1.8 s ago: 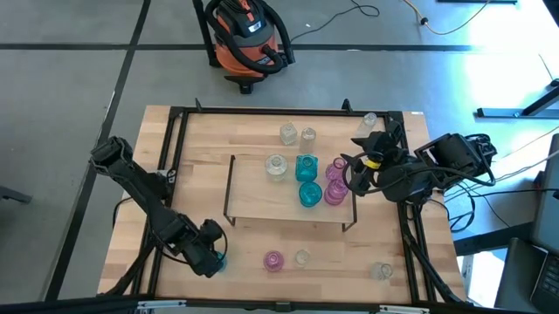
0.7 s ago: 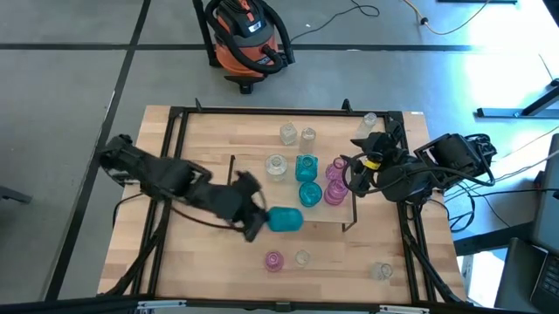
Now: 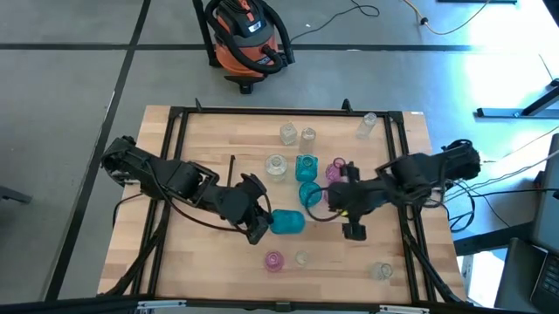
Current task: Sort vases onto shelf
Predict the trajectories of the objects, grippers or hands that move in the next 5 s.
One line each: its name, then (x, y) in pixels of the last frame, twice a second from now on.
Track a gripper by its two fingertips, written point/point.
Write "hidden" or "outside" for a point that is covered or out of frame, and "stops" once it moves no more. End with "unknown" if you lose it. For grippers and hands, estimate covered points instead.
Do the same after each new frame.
teal cylindrical vase: (286, 222) (281, 217) (281, 216) (282, 211) (288, 212) (293, 212) (297, 212) (297, 213) (296, 215) (308, 216) (320, 218)
robot's left gripper: (273, 219)/(274, 219) (269, 214)/(270, 215) (269, 213)/(269, 214) (270, 208)/(271, 209) (274, 208)/(275, 209) (283, 211)/(283, 211) (286, 209)/(286, 210) (288, 211)/(289, 212) (286, 212)/(287, 214) (273, 204)/(274, 206) (249, 186)/(249, 188)
robot's right gripper: (330, 210)/(330, 209) (317, 208)/(317, 208) (313, 196)/(313, 196) (311, 192)/(311, 192) (316, 194)/(316, 194) (316, 202)/(316, 201) (307, 220)/(301, 197) (299, 231)/(293, 203) (293, 225)/(291, 207) (288, 207)/(294, 189) (309, 215)/(322, 201)

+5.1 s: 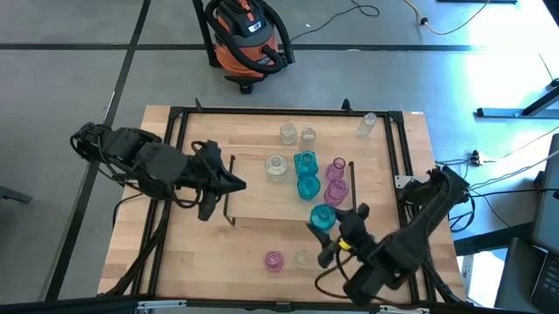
teal cylindrical vase: (322, 218) (314, 209) (309, 206) (307, 206) stops
robot's right gripper: (309, 218)/(322, 205) (304, 211)/(316, 201) (299, 206)/(312, 197) (293, 208)/(310, 197) (294, 208)/(309, 197) (295, 207)/(310, 197) (294, 206)/(309, 196) (296, 206)/(311, 196) (294, 205)/(310, 195) (294, 206)/(309, 196) (291, 208)/(312, 197)

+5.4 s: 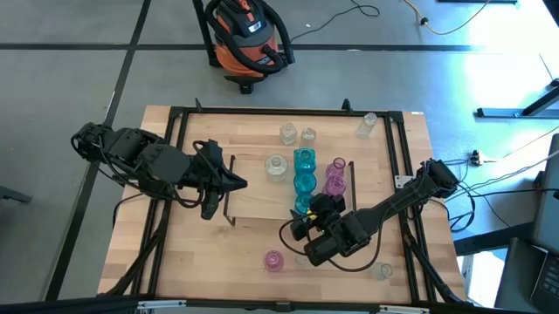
robot's left gripper: (247, 184)/(247, 184) (247, 184)/(247, 184) (247, 183)/(247, 184) (247, 189)/(247, 189) (238, 241)/(238, 241) (274, 259)/(274, 265) (266, 238)/(269, 247) (267, 249)/(270, 258) (272, 251)/(275, 259) stops
robot's right gripper: (292, 209)/(311, 198) (293, 205)/(313, 193) (293, 191)/(315, 178) (306, 155)/(329, 139) (308, 176)/(325, 155) (321, 210)/(328, 184) (328, 223)/(333, 194) stops

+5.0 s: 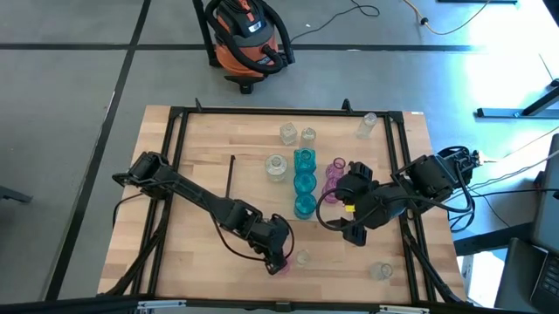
pink bulb vase: (281, 264) hidden (276, 225) (280, 215) (278, 212) (274, 217) (272, 215) (271, 208) (270, 205) (269, 202) (267, 200)
robot's left gripper: (274, 252)/(278, 259) (267, 253)/(268, 254) (264, 227)/(265, 228) (271, 214)/(271, 215) (263, 211)/(264, 211) (262, 210)/(262, 211) (262, 211)/(262, 211) (265, 206)/(265, 206) (263, 199)/(263, 201) stops
robot's right gripper: (327, 221)/(333, 192) (326, 218)/(332, 190) (328, 223)/(330, 193) (297, 224)/(296, 194) (274, 235)/(273, 208) (263, 220)/(263, 211) (259, 221)/(259, 211) (256, 221)/(256, 208) (256, 219)/(256, 209) (256, 216)/(255, 207) (255, 214)/(255, 205)

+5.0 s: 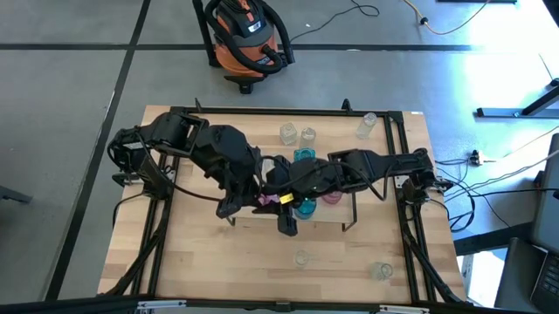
pink bulb vase: (267, 200) (266, 201) (266, 203) (266, 203) (267, 200) (283, 202) (315, 217) (324, 218) (330, 214) (337, 208) (344, 203)
robot's left gripper: (261, 195)/(260, 203) (260, 194)/(260, 195) (255, 199)/(255, 199) (260, 199)/(259, 200) (260, 194)/(258, 200) (239, 167)/(238, 178) (242, 163)/(241, 175) (241, 165)/(241, 177) (242, 161)/(243, 173) (268, 181)/(267, 193) (277, 182)/(276, 194)
robot's right gripper: (255, 214)/(255, 205) (254, 211)/(254, 201) (253, 220)/(251, 198) (254, 215)/(253, 205) (254, 211)/(254, 202) (284, 185)/(290, 176) (311, 204)/(318, 198) (314, 209)/(321, 203) (318, 208)/(324, 203) (327, 195)/(333, 189) (339, 192)/(345, 187)

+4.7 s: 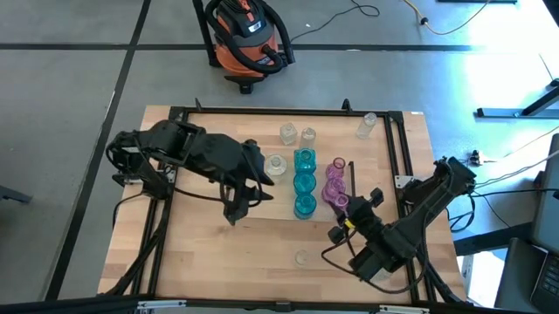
robot's right gripper: (331, 199)/(337, 193) (337, 193)/(344, 188) (332, 199)/(338, 194) (327, 199)/(335, 194) (326, 201)/(336, 194) (324, 200)/(338, 191) (328, 195)/(342, 184) (332, 202)/(344, 189) (352, 233)/(353, 232) (349, 225)/(349, 225) (339, 221)/(339, 221)

